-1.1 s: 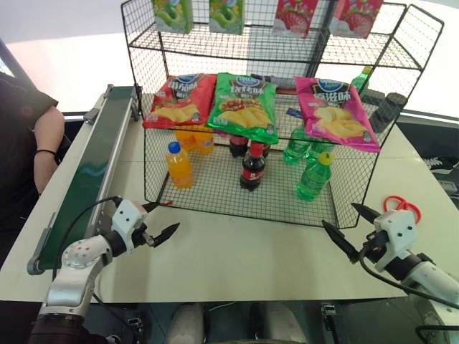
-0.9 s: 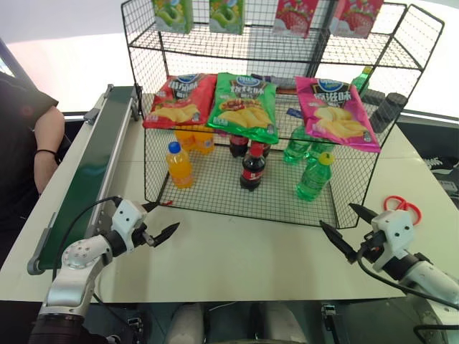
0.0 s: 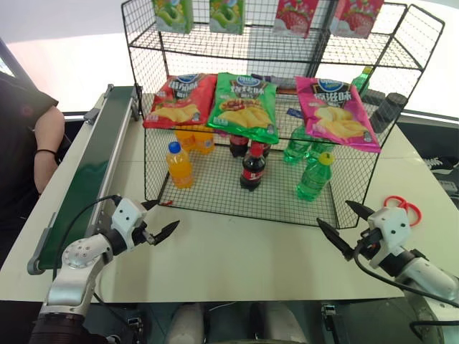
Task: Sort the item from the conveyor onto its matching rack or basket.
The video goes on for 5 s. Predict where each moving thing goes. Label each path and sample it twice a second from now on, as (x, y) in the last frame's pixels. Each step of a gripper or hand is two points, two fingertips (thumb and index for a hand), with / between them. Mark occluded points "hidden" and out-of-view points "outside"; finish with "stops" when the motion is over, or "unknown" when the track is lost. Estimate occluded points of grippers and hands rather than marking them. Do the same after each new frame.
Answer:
green soda bottle with yellow cap: (314, 178) (314, 178) (314, 178) (307, 182) (232, 171) (62, 77) (95, 77) (101, 85) (96, 97) (89, 109) (82, 124)
left gripper: (159, 200)/(180, 220) (159, 200)/(180, 219) (160, 202)/(181, 222) (162, 199)/(182, 219) (163, 198)/(184, 218) (156, 194)/(178, 212) (125, 176)/(151, 189) (75, 181)/(108, 180) (63, 189)/(98, 183) stops
right gripper: (317, 218)/(345, 201) (314, 218)/(341, 201) (311, 219)/(339, 202) (311, 217)/(339, 201) (311, 217)/(339, 201) (310, 218)/(337, 202) (305, 218)/(332, 200) (278, 220)/(301, 198) (254, 226)/(274, 200) (238, 235)/(257, 206) (231, 239)/(250, 208)
human hand: outside outside (276, 181)/(293, 184) (314, 174)/(341, 169) (219, 160)/(237, 150) (22, 42)/(39, 25) (74, 56)/(85, 53) (36, 106)/(44, 103) outside outside outside

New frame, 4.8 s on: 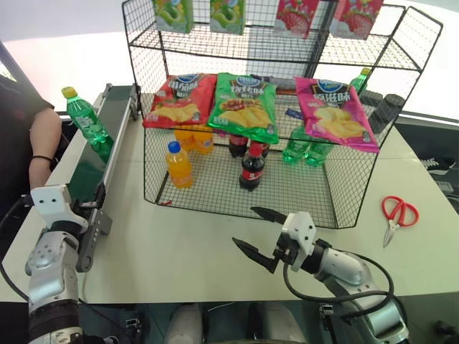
green soda bottle with yellow cap: (85, 118) (78, 134) (70, 151) (58, 173) (50, 186) (96, 155) (188, 189) (229, 200) (251, 197) (271, 192) (303, 185)
left gripper: (66, 186)/(103, 182) (61, 186)/(97, 182) (55, 184)/(92, 180) (52, 183)/(85, 178) (52, 184)/(78, 180) (98, 156)/(130, 159) (193, 187)/(213, 204) (237, 202)/(250, 224) (235, 203)/(247, 227) (226, 201)/(238, 228) (220, 199)/(232, 229)
right gripper: (232, 238)/(250, 208) (231, 240)/(249, 209) (230, 242)/(247, 211) (230, 242)/(247, 211) (229, 241)/(247, 211) (234, 231)/(251, 201) (232, 216)/(251, 187) (229, 217)/(246, 187) (242, 210)/(261, 186) (260, 201)/(281, 183) (289, 187)/(313, 178)

